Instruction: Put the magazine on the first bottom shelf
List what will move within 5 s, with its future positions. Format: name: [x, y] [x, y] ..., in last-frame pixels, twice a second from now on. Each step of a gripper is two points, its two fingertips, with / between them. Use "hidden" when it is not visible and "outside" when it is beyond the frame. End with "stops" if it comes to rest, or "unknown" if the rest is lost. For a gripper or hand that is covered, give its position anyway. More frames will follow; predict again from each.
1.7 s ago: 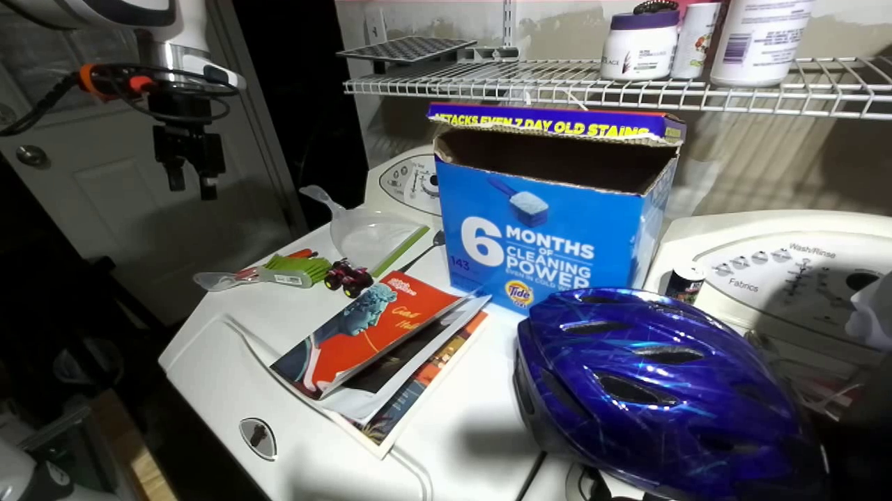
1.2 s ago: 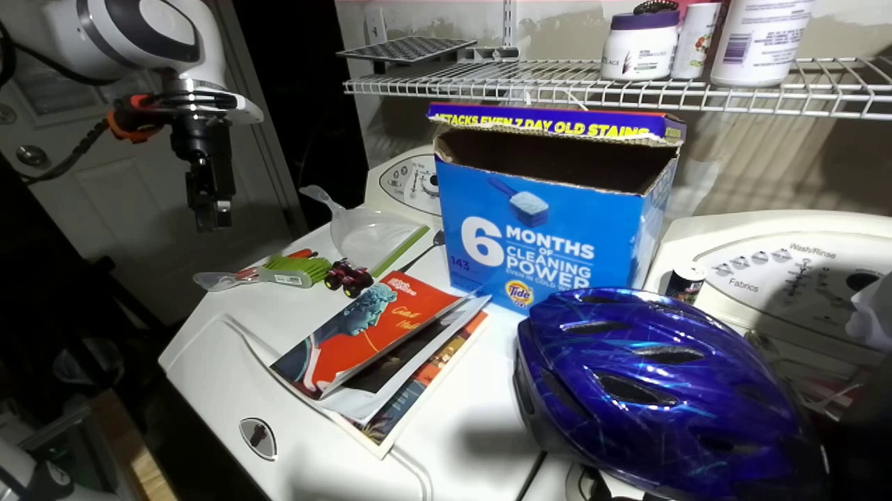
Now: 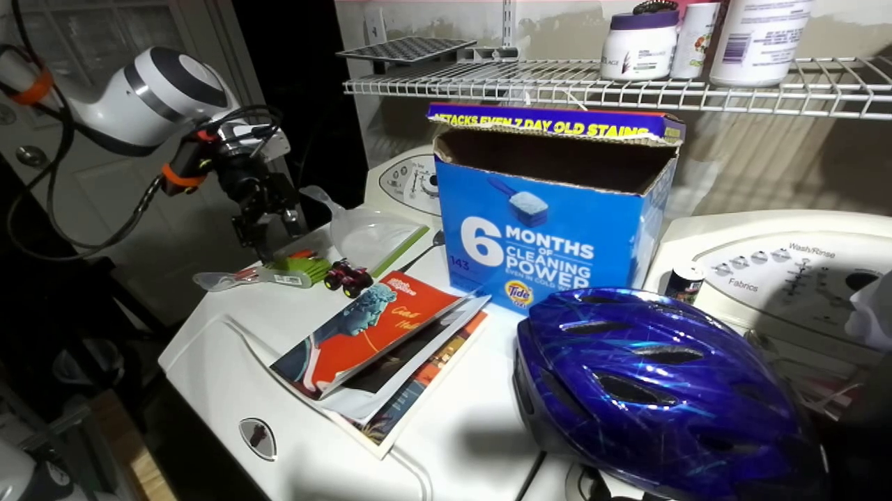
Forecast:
gripper: [298, 235]/[273, 260] [315, 266]/[292, 282] [312, 283]/[293, 297] [317, 307]/[298, 322] [317, 323]/[298, 337] [318, 338]/[296, 352] [316, 353]/[290, 368] [315, 364]/[285, 379] [326, 353]/[295, 372] [321, 370]/[299, 383] [322, 359]/[315, 364]

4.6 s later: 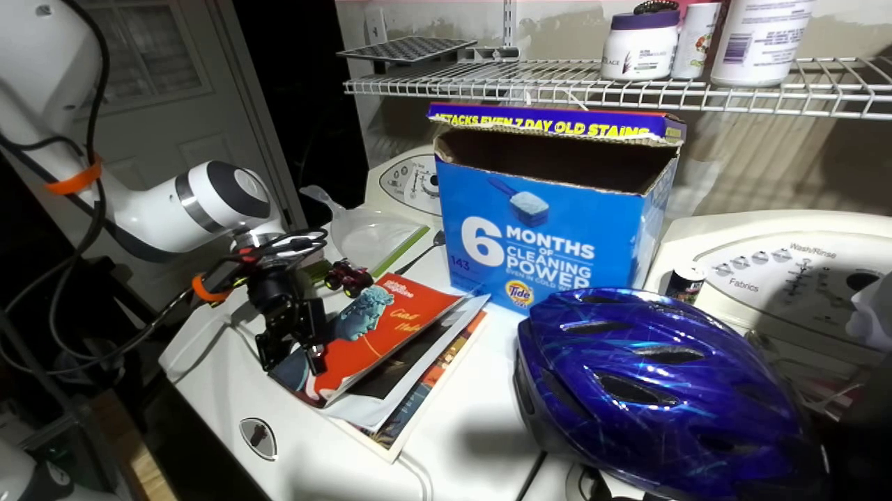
red magazine: [382, 355] [382, 344] [374, 334] [362, 326] [348, 319] [342, 290] [336, 261] [330, 232] [319, 207] [312, 193] [309, 172]
gripper: [321, 371]/[301, 383] [322, 350]/[318, 354] [316, 317]/[312, 322] [299, 295]/[295, 301] [284, 270]/[281, 277] [281, 229]/[279, 237] [269, 204]/[268, 213] [246, 173]/[246, 182] [232, 152]/[233, 161] [228, 140]/[229, 149] [224, 125]/[225, 134]

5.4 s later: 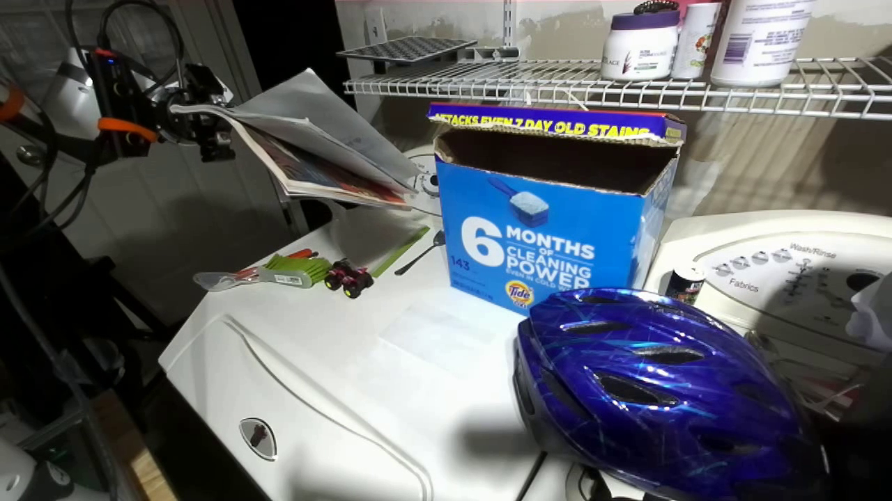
red magazine: [312, 147] [313, 114] [319, 80] [342, 46] [356, 26] [363, 13] [368, 8] [372, 13] [387, 8] [409, 7] [432, 10]
gripper: [229, 106]/[231, 115] [229, 79]/[231, 89] [220, 41]/[223, 51] outside/[225, 2] outside outside outside outside outside outside outside

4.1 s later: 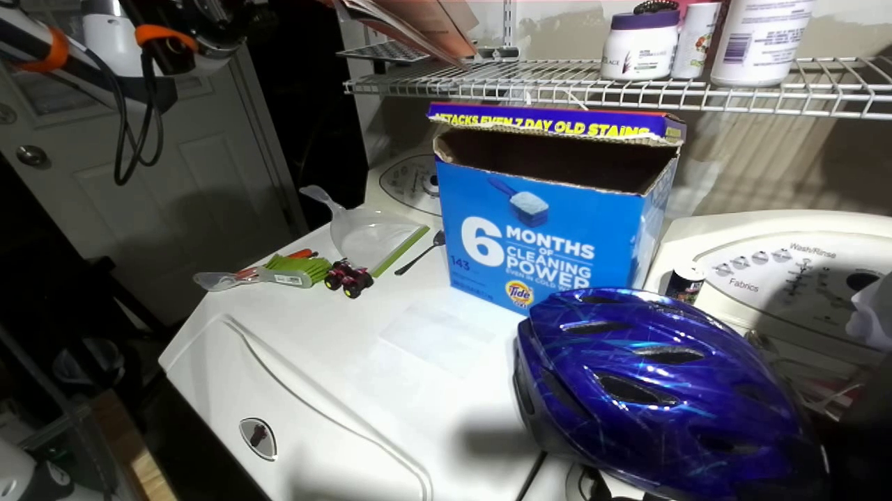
red magazine: [392, 6] [415, 8] [439, 11] [457, 14] [466, 18] [476, 23] [488, 30] [493, 40] [491, 57] [493, 66] [499, 68]
gripper: outside outside outside outside outside outside [430, 1]/[433, 10] [440, 9]/[442, 17] [445, 38]/[447, 46] [446, 53]/[446, 61] [453, 62]/[453, 70]

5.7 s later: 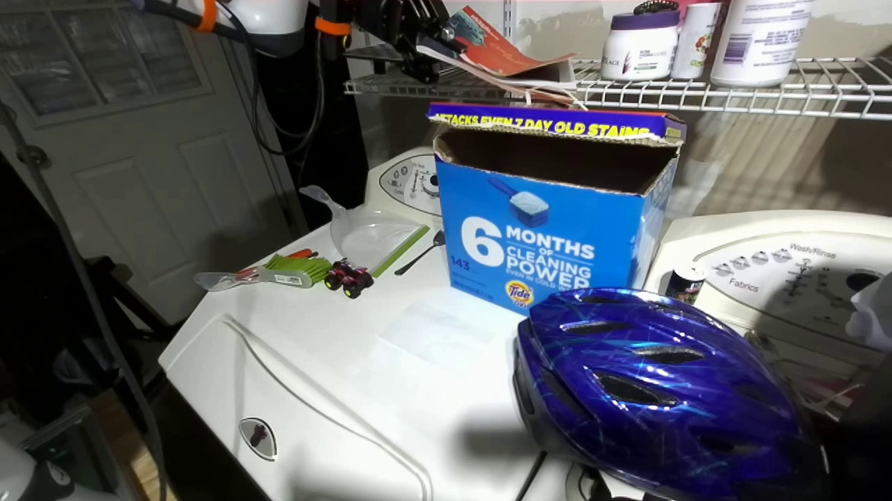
gripper: [463, 49]/[461, 57] [463, 51]/[460, 58] [463, 48]/[459, 56] [472, 22]/[454, 57] [473, 14]/[448, 61] [472, 36]/[460, 55] [463, 54]/[459, 57] [462, 56]/[459, 59] [458, 61]/[455, 64] [458, 61]/[455, 64] [463, 50]/[449, 62]

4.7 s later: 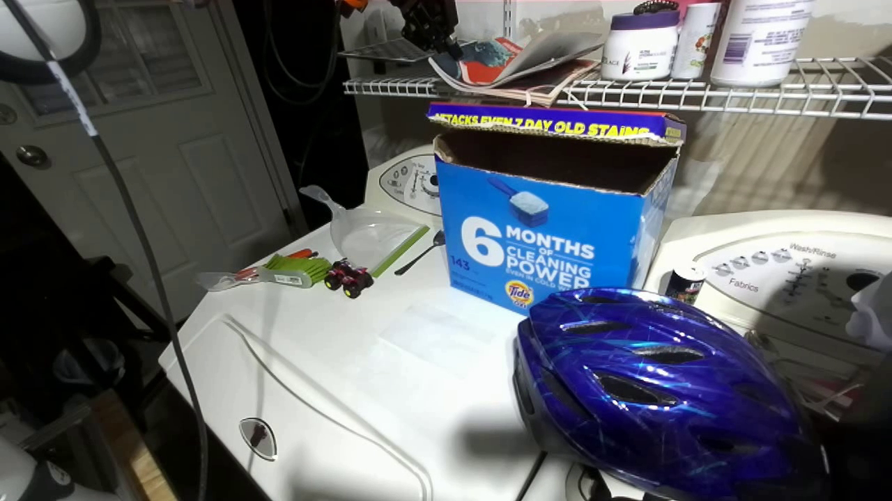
gripper: [460, 57]/[454, 62] [465, 43]/[445, 61] [464, 36]/[436, 60] [468, 30]/[437, 55] [474, 64]/[440, 83] [479, 91]/[449, 104] [488, 91]/[451, 103] [493, 92]/[456, 103] stops

